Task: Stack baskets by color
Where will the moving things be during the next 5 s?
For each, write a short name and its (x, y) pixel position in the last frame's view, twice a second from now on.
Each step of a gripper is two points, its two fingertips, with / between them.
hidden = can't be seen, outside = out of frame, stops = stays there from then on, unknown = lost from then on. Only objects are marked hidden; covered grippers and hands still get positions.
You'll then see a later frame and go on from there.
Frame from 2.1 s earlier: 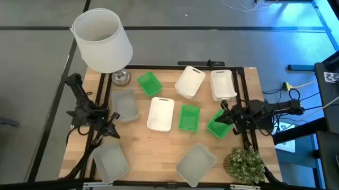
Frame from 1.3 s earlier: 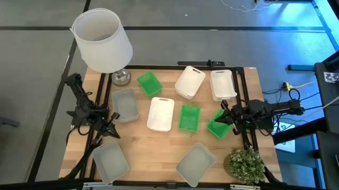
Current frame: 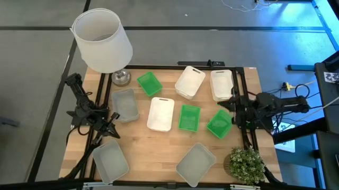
white plastic basket: (190, 82) (190, 82) (190, 82) (190, 82) (190, 82) (190, 82) (189, 82) (187, 79) (188, 73) (208, 69) (220, 76)
robot's left gripper: (119, 138)/(119, 138) (119, 138)/(119, 138) (120, 137)/(120, 137) (115, 141)/(115, 141) (124, 116)/(124, 116) (122, 105)/(122, 105) (124, 104)/(124, 104) (124, 104)/(124, 104) (123, 101)/(123, 101) (119, 90)/(119, 90) (122, 79)/(122, 79)
robot's right gripper: (217, 102)/(217, 102) (214, 93)/(214, 93) (214, 98)/(215, 95) (203, 100)/(203, 94) (194, 99)/(194, 94) (189, 98)/(190, 93) (187, 98)/(188, 93) (189, 95)/(189, 94) (196, 89)/(196, 89) (215, 87)/(215, 87) (228, 93)/(228, 93)

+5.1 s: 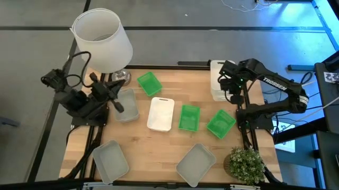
white plastic basket: (222, 77) (224, 80) (219, 82) stops
robot's left gripper: (124, 78)/(124, 78) (130, 76)/(130, 76) (130, 76)/(130, 76) (130, 76)/(130, 76) (130, 76)/(130, 76) (128, 75)/(128, 75) (121, 71)/(121, 71) (124, 95)/(124, 95) (128, 105)/(128, 105) (135, 105)/(135, 108) (149, 112)/(148, 116)
robot's right gripper: (230, 94)/(230, 94) (234, 94)/(234, 94) (226, 96)/(226, 95) (224, 95)/(223, 92) (216, 91)/(216, 88) (205, 99)/(204, 96) (202, 98)/(201, 96) stops

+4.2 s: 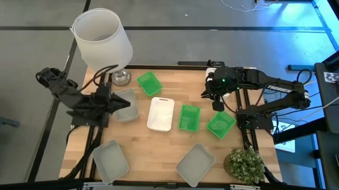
white plastic basket: (160, 115) (160, 115) (160, 115) (160, 115) (160, 115) (160, 115) (169, 101) (181, 84) (192, 66) (201, 65) (204, 65)
robot's left gripper: (131, 104)/(131, 105) (140, 106)/(140, 110) (153, 119)/(152, 123) (155, 125)/(154, 129) (158, 128)/(158, 131) (159, 129)/(159, 132) (159, 130)/(159, 131) (167, 115)/(167, 115) (191, 84)/(191, 84) (209, 87)/(209, 87) (206, 81)/(206, 81)
robot's right gripper: (201, 98)/(201, 96) (201, 98)/(201, 96) (201, 98)/(201, 96) (201, 101)/(201, 99) (202, 102)/(202, 101) (203, 103)/(202, 101) (203, 103)/(202, 101) (212, 97)/(211, 95) (218, 88)/(218, 86) (231, 79)/(232, 77) (234, 86)/(235, 85)

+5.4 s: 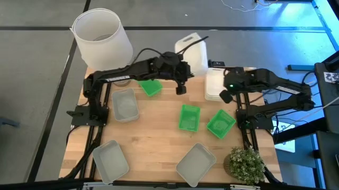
white plastic basket: (217, 83) (217, 83) (214, 84) (208, 84) (206, 85) (206, 85) (206, 85) (206, 85) (206, 85) (203, 85) (200, 83)
white plastic basket: (217, 85) (217, 85) (214, 86) (208, 87) (206, 87) (206, 87) (206, 87) (206, 87) (206, 87) (203, 87) (200, 85)
white plastic basket: (191, 55) (183, 53) (181, 55) (178, 55) (175, 57) (181, 62) (196, 71) (208, 79) (209, 80) (204, 80) (201, 79)
robot's left gripper: (194, 76)/(194, 76) (185, 75)/(185, 75) (182, 77)/(182, 77) (180, 77)/(180, 77) (176, 79)/(176, 79) (177, 82)/(177, 82) (188, 89)/(188, 89) (199, 93)/(199, 93) (200, 91)/(200, 91) (191, 95)/(191, 95) (190, 92)/(190, 92)
robot's right gripper: (227, 88)/(228, 87) (213, 90)/(214, 88) (206, 90)/(206, 89) (193, 88)/(194, 87) (198, 86)/(199, 84) (212, 83)/(213, 81) (217, 82)/(217, 80) (219, 79)/(220, 77) stops

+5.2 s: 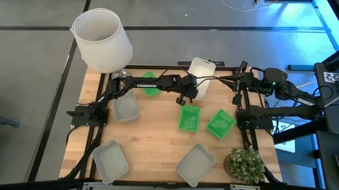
white plastic basket: (199, 83) (199, 83) (200, 83) (199, 84) (198, 85) (197, 85) (195, 84) (194, 84) (194, 86) stops
white plastic basket: (199, 84) (199, 85) (200, 85) (199, 85) (197, 88) (197, 87) (195, 87) (194, 87) (193, 88) stops
white plastic basket: (200, 78) (201, 79) (201, 81) (201, 81) (199, 78) (198, 79) (196, 80) (194, 81) (194, 83) stops

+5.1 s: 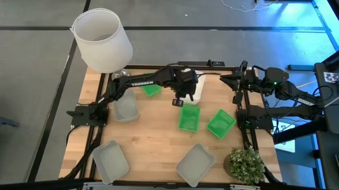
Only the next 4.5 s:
robot's left gripper: (186, 92)/(186, 94) (175, 105)/(175, 106) (165, 106)/(166, 107) (156, 120)/(156, 122) (142, 141)/(142, 143) (117, 140)/(118, 141) (106, 141)/(107, 142) (105, 139)/(106, 140) (107, 137)/(108, 139) (109, 140)/(111, 142)
robot's right gripper: (219, 78)/(220, 76) (219, 78)/(220, 76) (220, 77)/(220, 75) (219, 88)/(219, 86) (212, 93)/(212, 91) (211, 93)/(211, 91) (212, 90)/(212, 88) (212, 89)/(212, 87) (212, 91)/(212, 89) (216, 103)/(215, 100)

